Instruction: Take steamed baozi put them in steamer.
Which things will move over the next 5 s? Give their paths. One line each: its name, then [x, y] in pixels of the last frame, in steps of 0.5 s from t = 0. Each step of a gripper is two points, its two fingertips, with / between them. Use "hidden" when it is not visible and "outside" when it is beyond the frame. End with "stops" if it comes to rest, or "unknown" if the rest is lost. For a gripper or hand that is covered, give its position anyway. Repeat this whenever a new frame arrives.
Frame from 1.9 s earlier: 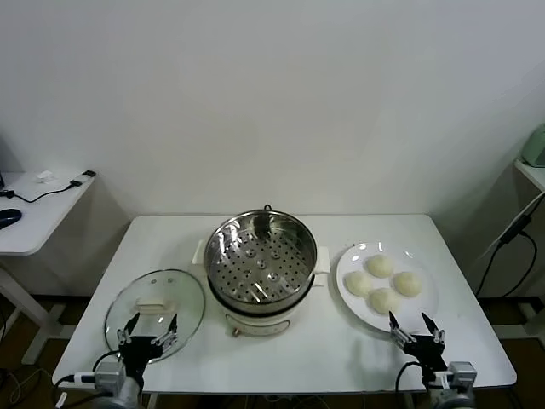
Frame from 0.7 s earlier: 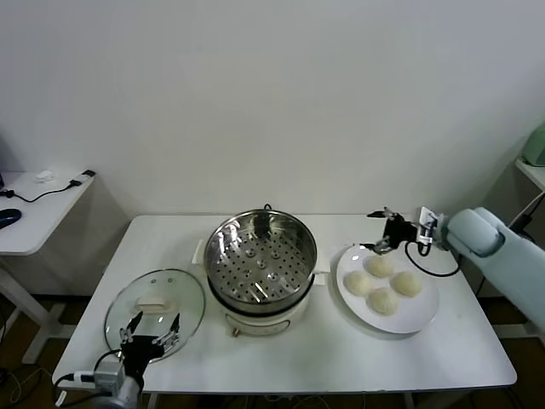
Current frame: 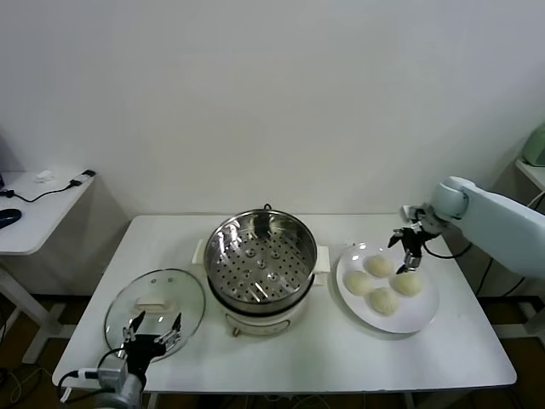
white baozi: [380, 266] [380, 266] [380, 266] [367, 253] [309, 228] [275, 225] [268, 234] stops
robot's right gripper: [392, 249]/[399, 275] [383, 253]/[388, 278] [382, 256]/[386, 277] [370, 230]/[377, 250] [293, 196]/[312, 215] [263, 227]/[287, 236] [260, 232]/[284, 238] [253, 231]/[282, 239] [289, 198]/[319, 213] [366, 221]/[384, 250] [366, 257]/[375, 286]

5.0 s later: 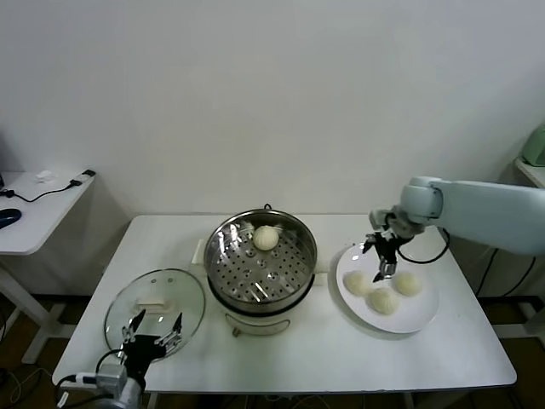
white baozi: [359, 283] [359, 283] [358, 282] [324, 245] [290, 208] [263, 234] [237, 260] stops
robot's left gripper: [143, 310]/[179, 313] [143, 311]/[179, 314] [142, 310]/[178, 313] [141, 308]/[178, 311] [146, 301]/[183, 304] [151, 301]/[188, 303] [153, 302]/[190, 305] [153, 301]/[190, 304] [153, 300]/[190, 303] [152, 305]/[189, 307] [151, 310]/[188, 312]
robot's right gripper: [366, 257]/[375, 286] [362, 268]/[368, 296] [360, 273]/[364, 292] [359, 238]/[363, 257] [283, 201]/[287, 223] [249, 235]/[251, 257] [242, 249]/[242, 271] [248, 235]/[248, 265] [344, 222]/[352, 253] [388, 270]/[397, 300] [387, 283]/[393, 313]

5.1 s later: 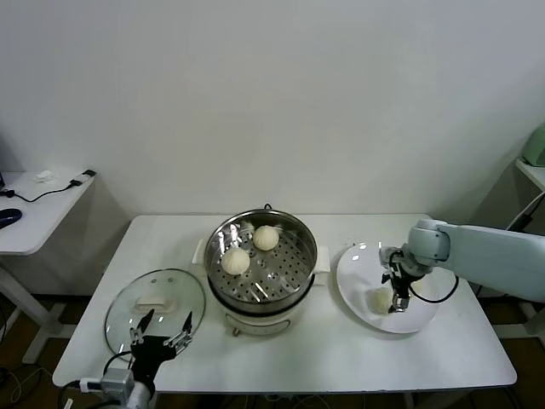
white baozi: [384, 301] [385, 297] [370, 245] [288, 241] [262, 283] [260, 285] [258, 287] stops
robot's right gripper: [387, 285]/[392, 314] [388, 290]/[391, 311] [365, 232]/[373, 253] [278, 240]/[302, 256] [254, 280]/[280, 285] [244, 287]/[278, 292] [265, 254]/[298, 267] [375, 214]/[396, 242] [418, 253]/[429, 281] [410, 268]/[417, 295] [410, 275]/[414, 294]

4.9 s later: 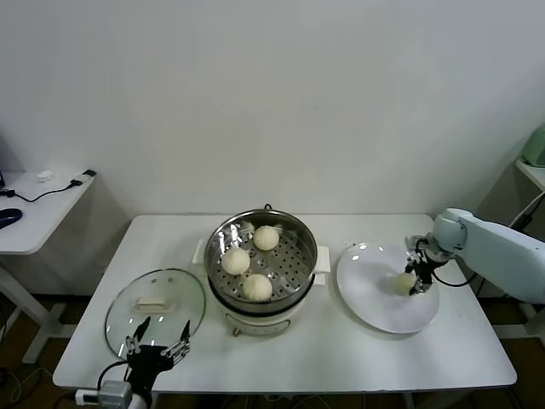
white baozi: [406, 284] [387, 246] [307, 218] [300, 234] [292, 250] [286, 263] stops
robot's left gripper: [148, 317]/[186, 320] [150, 313]/[189, 317] [158, 306]/[196, 310] [157, 306]/[194, 311] [156, 307]/[194, 311] [154, 307]/[193, 312] [143, 298]/[182, 300] [137, 287]/[175, 288] [127, 280]/[166, 284] [106, 275]/[146, 282] [116, 289]/[139, 305]
robot's right gripper: [409, 277]/[414, 296] [388, 239]/[392, 258] [311, 212]/[314, 233] [292, 243]/[295, 264] [291, 251]/[294, 275] [288, 231]/[292, 261] [304, 150]/[290, 178] [381, 158]/[353, 174] [426, 245]/[395, 249] [425, 284]/[393, 284] [418, 286]/[386, 284]

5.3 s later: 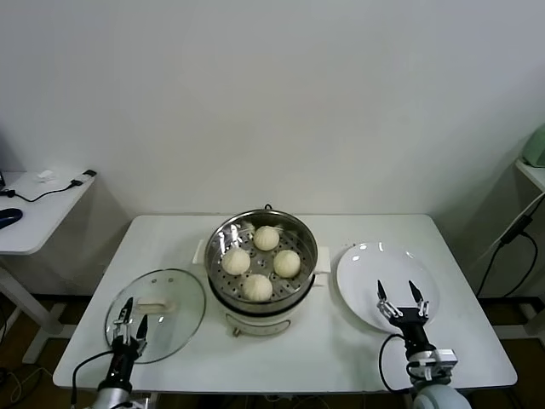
glass lid with white handle: [155, 315] [155, 315] [154, 314] [150, 311] [133, 295] [140, 267] [191, 254] [248, 253] [266, 258] [261, 258] [261, 258]
robot's left gripper: [129, 297]/[144, 314] [137, 293]/[149, 309] [139, 287]/[147, 299] [143, 294]/[144, 296] [122, 283]/[124, 284] [111, 243]/[113, 245] [171, 229]/[172, 231] [235, 225]/[236, 227] [258, 230]/[259, 232] [252, 233]/[253, 235] [252, 233]/[253, 239]
robot's right gripper: [414, 282]/[382, 281] [414, 283]/[382, 282] [412, 284]/[381, 283] [410, 284]/[379, 283] [413, 280]/[381, 280] [418, 284]/[385, 284] [420, 289]/[387, 290] [424, 294]/[391, 294] [430, 295]/[397, 294] stops

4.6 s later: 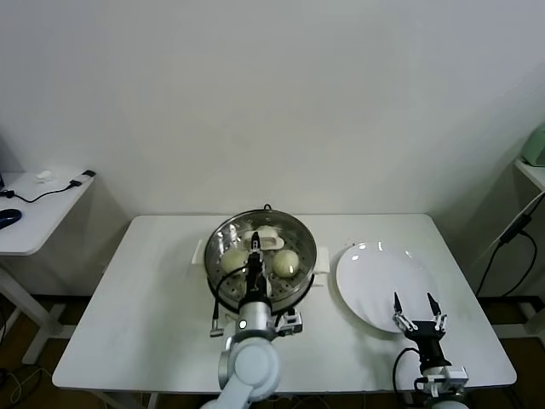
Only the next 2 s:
robot's left gripper: [251, 233]/[252, 235] [253, 232]/[254, 241] [247, 228]/[263, 252] [154, 243]/[193, 255] [130, 284]/[167, 287]
robot's right gripper: [432, 294]/[399, 292] [430, 294]/[396, 294] [425, 295]/[392, 295] [422, 294]/[389, 294] [418, 294]/[385, 294]

